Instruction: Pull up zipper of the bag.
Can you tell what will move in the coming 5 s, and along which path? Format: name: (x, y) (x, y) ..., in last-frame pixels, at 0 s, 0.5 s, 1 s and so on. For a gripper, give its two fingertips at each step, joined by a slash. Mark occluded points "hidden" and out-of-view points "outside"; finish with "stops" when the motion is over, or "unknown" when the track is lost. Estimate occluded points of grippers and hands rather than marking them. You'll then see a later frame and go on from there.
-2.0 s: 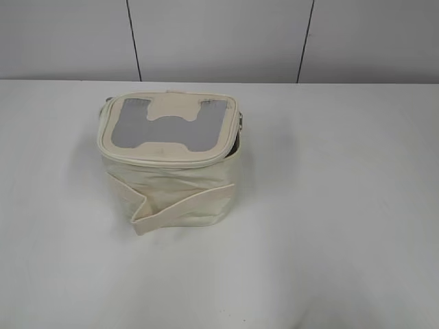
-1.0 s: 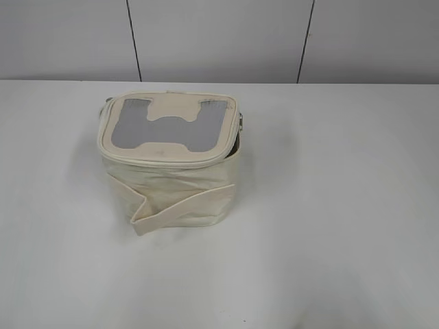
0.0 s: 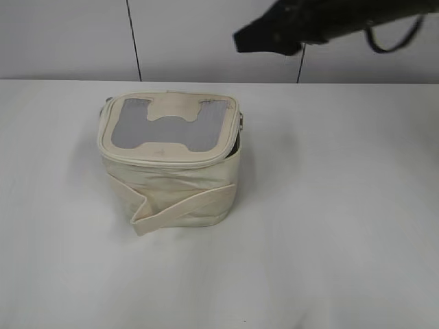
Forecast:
robot's left gripper: outside outside outside (8, 78)/(25, 79) (62, 91)/(69, 98) (104, 103)/(111, 117) (112, 108)/(119, 123) (105, 122)/(112, 135) (114, 104)/(123, 116) (118, 98)/(125, 110) (118, 120)/(118, 120)
robot's right gripper: (234, 36)/(247, 28) (158, 65)/(168, 60) (162, 95)/(168, 91) (164, 99)/(165, 98) (165, 100)/(166, 99) (165, 100)/(166, 99) (166, 101)/(167, 100) stops

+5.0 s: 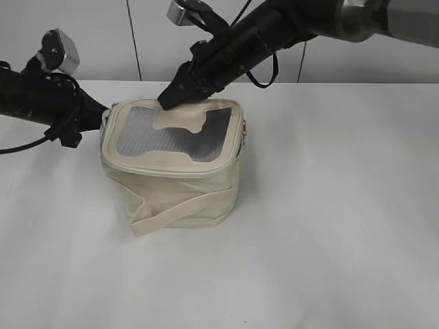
cream fabric bag: (172, 162) (169, 164) (166, 168) (165, 173) (165, 172) (165, 170) stops
metal ring zipper pull: (106, 115) (90, 124) (72, 135) (67, 144) (70, 178) (93, 188) (121, 194) (148, 200) stops
metal ring zipper pull: (244, 132) (241, 132) (237, 133) (234, 135) (235, 136) (236, 138) (239, 139) stops
robot's left gripper: (116, 121)/(116, 121) (84, 135)/(84, 135) (57, 142)/(57, 142) (51, 151)/(51, 151) (56, 180)/(56, 180) (110, 216)/(110, 216) (159, 225)/(160, 226) (100, 163)/(119, 171) (168, 67)/(181, 74) (210, 97)/(216, 107) (207, 105)/(208, 107)
robot's right gripper: (168, 102)/(169, 101) (167, 102)/(168, 102) (161, 105)/(163, 105) (156, 106)/(158, 106) (158, 102)/(160, 102) (160, 100)/(162, 100) (165, 102)/(167, 102) (259, 62)/(270, 65) (276, 144)/(287, 140) (272, 151)/(282, 146) (271, 148)/(281, 143)

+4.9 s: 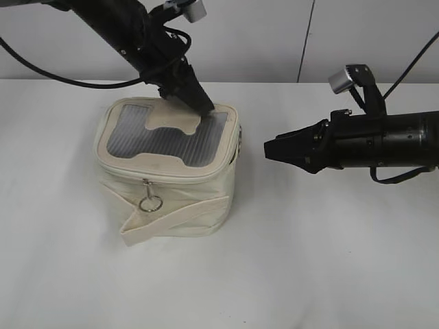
cream fabric bag: (167, 167) (167, 167) (167, 167) (168, 166) (174, 163) (181, 160) (180, 157) (178, 155) (175, 153) stops
metal ring zipper pull: (150, 199) (155, 198) (153, 197) (156, 195) (169, 189) (183, 183) (180, 181) (173, 180) (167, 178) stops
metal ring zipper pull: (240, 141) (238, 141) (237, 141) (238, 144) (245, 154) (252, 163) (237, 169) (217, 174) (196, 178) (191, 180) (191, 180)
robot's left gripper: (206, 103)/(210, 110) (207, 105)/(208, 107) (207, 105)/(208, 106) (207, 104)/(208, 105) (208, 102)/(208, 103) (210, 93)/(212, 93) (211, 90)/(212, 90) (206, 81)/(213, 83) (173, 48)/(180, 49) outside outside
robot's right gripper: (271, 146)/(282, 141) (256, 152)/(267, 146) (240, 146)/(252, 138) (235, 143)/(246, 135) (240, 151)/(240, 150) (260, 177)/(261, 176) (170, 192)/(171, 192) (160, 230)/(181, 220) (294, 263)/(320, 251) outside outside

